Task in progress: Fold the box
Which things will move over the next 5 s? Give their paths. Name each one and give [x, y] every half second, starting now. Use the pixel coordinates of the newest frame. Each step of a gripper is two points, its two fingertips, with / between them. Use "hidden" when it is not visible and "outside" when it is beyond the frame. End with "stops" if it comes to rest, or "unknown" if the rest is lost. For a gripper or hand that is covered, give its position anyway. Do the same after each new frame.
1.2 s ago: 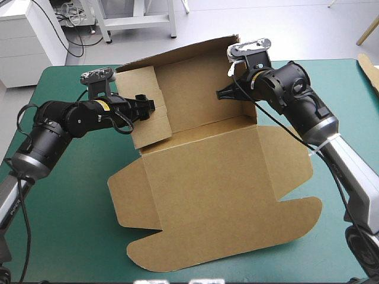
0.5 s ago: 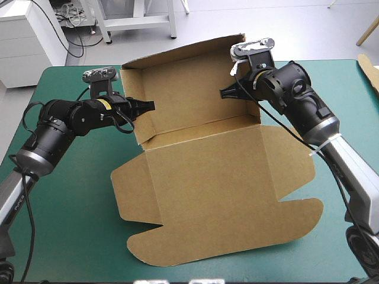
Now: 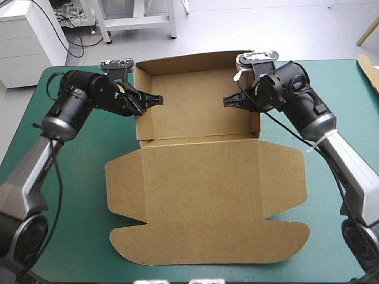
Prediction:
brown cardboard box: [203, 160] [212, 179] [213, 180] [213, 180] [211, 178] [211, 178] [211, 178] [211, 178] [212, 178] [232, 172] [301, 142]
left gripper: [144, 107]/[140, 108] [160, 129]/[157, 129] [163, 131]/[159, 131] [168, 132]/[157, 133] [166, 136]/[142, 134] [135, 138]/[116, 129] [105, 140]/[91, 123] [88, 182]/[78, 157] [81, 226]/[72, 195] stops
right gripper: [249, 106]/[253, 106] [254, 126]/[258, 126] [255, 130]/[259, 130] [249, 133]/[263, 132] [240, 134]/[270, 132] [243, 127]/[273, 125] [246, 120]/[276, 118] [246, 124]/[273, 122] [250, 130]/[269, 129] [275, 124]/[279, 123] [353, 99]/[358, 100]

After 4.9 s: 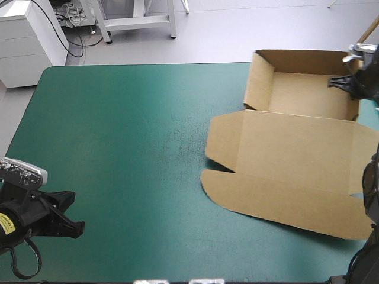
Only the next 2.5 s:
brown cardboard box: [300, 141] [309, 145] [319, 150] [324, 153] stops
right gripper: [352, 98]/[356, 99] [360, 104]/[365, 106] [368, 109]/[374, 114] [372, 100]/[378, 105] [349, 88]/[361, 88] [308, 110]/[326, 97]

